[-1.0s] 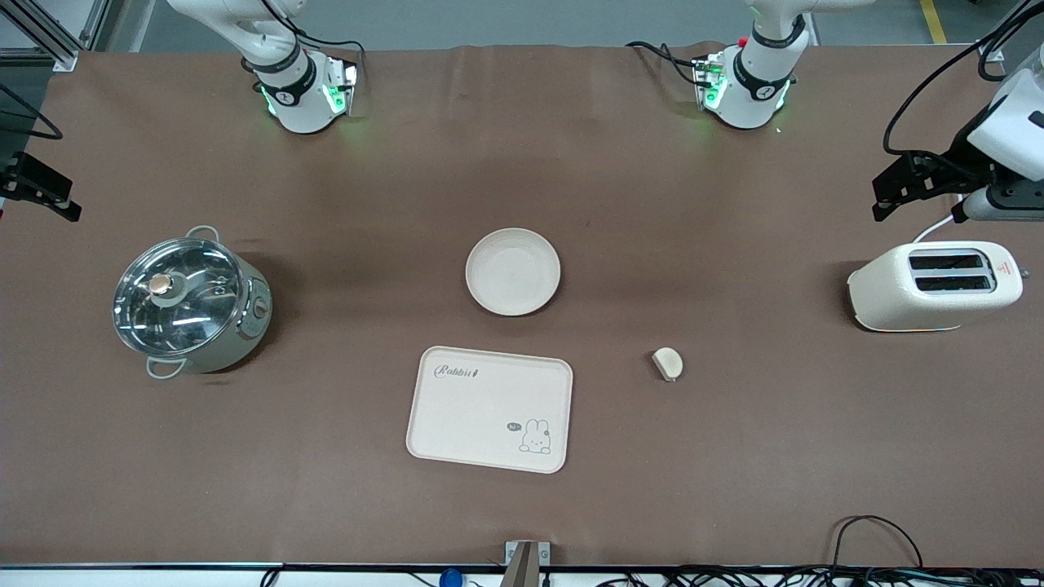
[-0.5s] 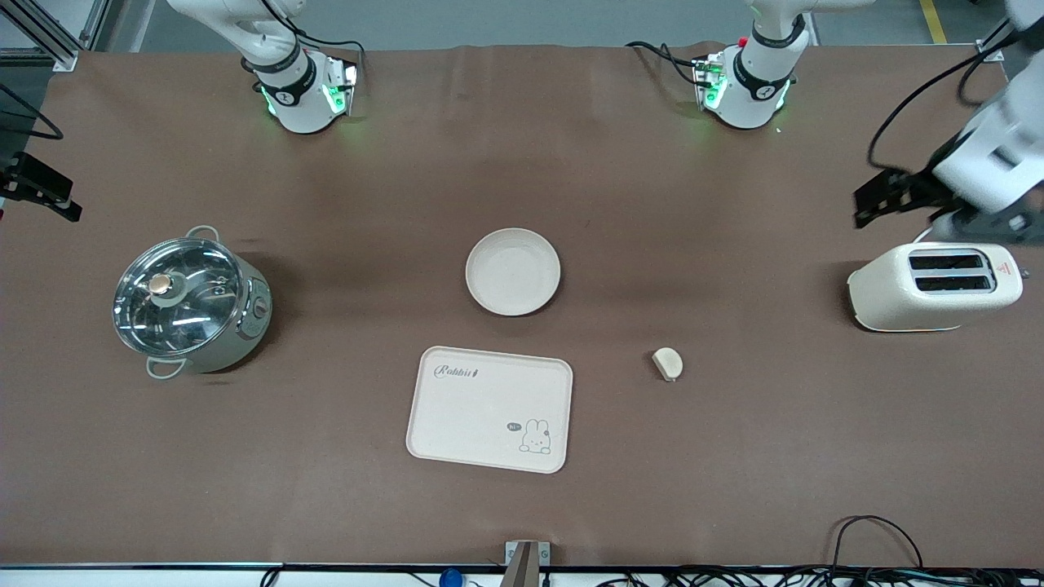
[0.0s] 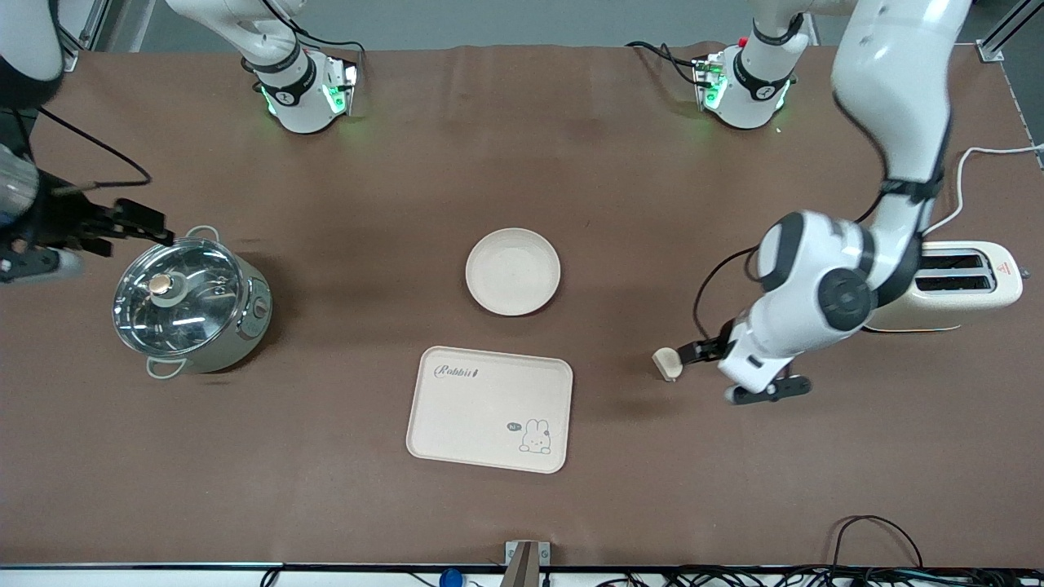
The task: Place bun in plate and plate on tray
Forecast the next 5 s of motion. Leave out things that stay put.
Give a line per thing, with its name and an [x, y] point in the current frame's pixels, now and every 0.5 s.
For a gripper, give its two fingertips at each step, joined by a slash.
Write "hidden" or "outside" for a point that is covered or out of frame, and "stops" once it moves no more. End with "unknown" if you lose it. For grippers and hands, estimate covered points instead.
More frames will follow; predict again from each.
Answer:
small pale bun: [667, 362] hidden hidden [599, 335] [545, 310] [491, 284] [489, 284] [489, 284] [490, 284] [493, 290] [493, 315]
round cream plate: [512, 271] [512, 271] [512, 271] [512, 271] [512, 271] [512, 271] [512, 271] [512, 271] [513, 271] [517, 275] [518, 300]
robot's left gripper: [685, 359]/[730, 352] [642, 378]/[676, 371] [649, 370]/[657, 368] [563, 322]/[570, 320] [504, 286]/[519, 279] [542, 311]/[587, 305] [733, 343]/[788, 343] [852, 251]/[923, 253] [854, 234]/[925, 236] [875, 226]/[949, 227] [867, 231]/[939, 232]
robot's right gripper: [112, 250]/[170, 241] [186, 284]/[235, 274] [261, 289]/[303, 279] [317, 281]/[355, 275] [384, 268]/[418, 267] [437, 261]/[470, 263] [448, 266]/[475, 269] [462, 265]/[478, 266] [471, 265]/[474, 265] [474, 268]/[476, 268] [476, 293]/[478, 293]

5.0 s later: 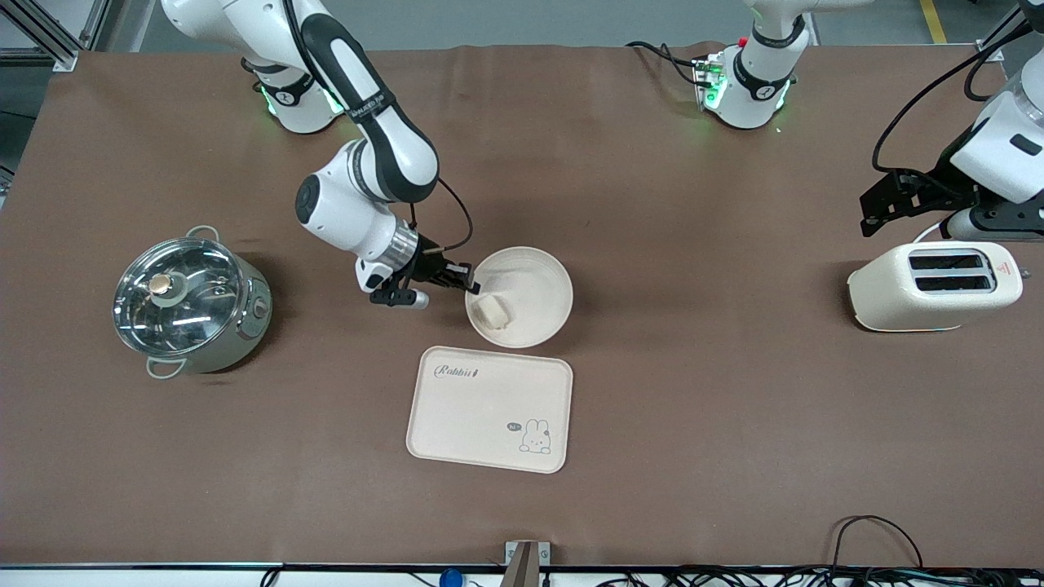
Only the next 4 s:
small pale bun: [493, 311] [490, 352] [473, 392] [464, 415] stops
round cream plate: [519, 297] [515, 336] [499, 375] [490, 398] stops
robot's right gripper: [475, 290]/[477, 290] [468, 334]/[470, 334] [438, 387]/[440, 387] [444, 393]/[446, 393] [444, 392]/[446, 392] [432, 397]/[448, 399] [398, 381]/[435, 384] [267, 324]/[323, 318] [171, 246]/[235, 243]

